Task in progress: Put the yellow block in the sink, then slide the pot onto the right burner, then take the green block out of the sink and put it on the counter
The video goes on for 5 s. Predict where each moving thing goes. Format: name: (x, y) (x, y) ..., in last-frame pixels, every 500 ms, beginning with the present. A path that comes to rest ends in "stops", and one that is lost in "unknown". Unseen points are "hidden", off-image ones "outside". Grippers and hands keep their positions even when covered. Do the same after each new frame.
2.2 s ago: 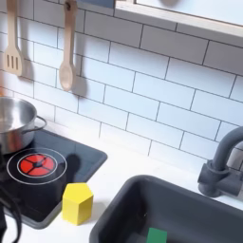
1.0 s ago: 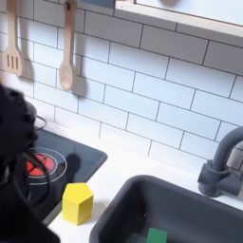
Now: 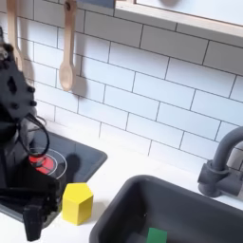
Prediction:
gripper: (5, 220) (9, 217) (29, 216) (51, 199) (50, 184) (53, 187) (60, 191) (59, 191) (67, 186) (75, 185) (74, 186)

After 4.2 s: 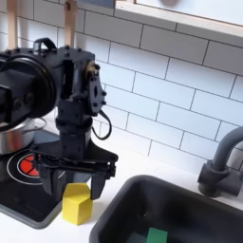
yellow block: (77, 204) (77, 204) (77, 204) (77, 204) (76, 204) (76, 204) (69, 209) (64, 223) (63, 226) stops
gripper: (74, 185) (75, 184) (74, 187) (71, 191) (73, 198) (71, 202) (73, 201) (67, 197) (68, 198) (71, 187) (70, 171)

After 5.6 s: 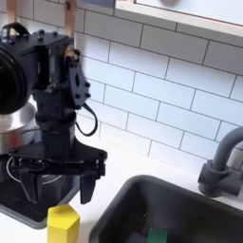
yellow block: (63, 226) (63, 226) (63, 226) (63, 226) (63, 226) (62, 227) (62, 227) (61, 224) (64, 215) (68, 206) (80, 201)
gripper: (62, 188) (57, 198) (53, 204) (54, 212) (57, 217) (57, 220) (58, 222) (59, 221) (59, 220) (65, 203) (74, 190)

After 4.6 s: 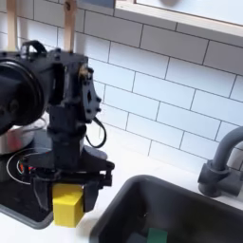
yellow block: (69, 204) (82, 200) (100, 197) (124, 195) (142, 195) (151, 202) (145, 211) (123, 222) (127, 232) (130, 236) (122, 233)
gripper: (68, 198) (77, 190) (103, 192) (124, 185) (145, 184) (162, 195) (148, 203) (125, 213) (128, 227) (133, 233) (124, 241)

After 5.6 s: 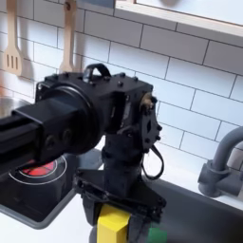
yellow block: (113, 228) (131, 215) (139, 208) (134, 211) (129, 214) (128, 221) (127, 228) (127, 235) (130, 238) (132, 240) (135, 241)
gripper: (114, 223) (133, 207) (141, 201) (141, 201) (130, 207) (126, 219) (128, 225) (126, 229) (125, 231) (124, 233) (113, 210)

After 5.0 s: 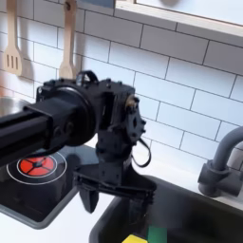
gripper: (113, 210) (115, 183) (86, 166) (61, 151) (43, 131) (18, 113) outside outside outside outside outside

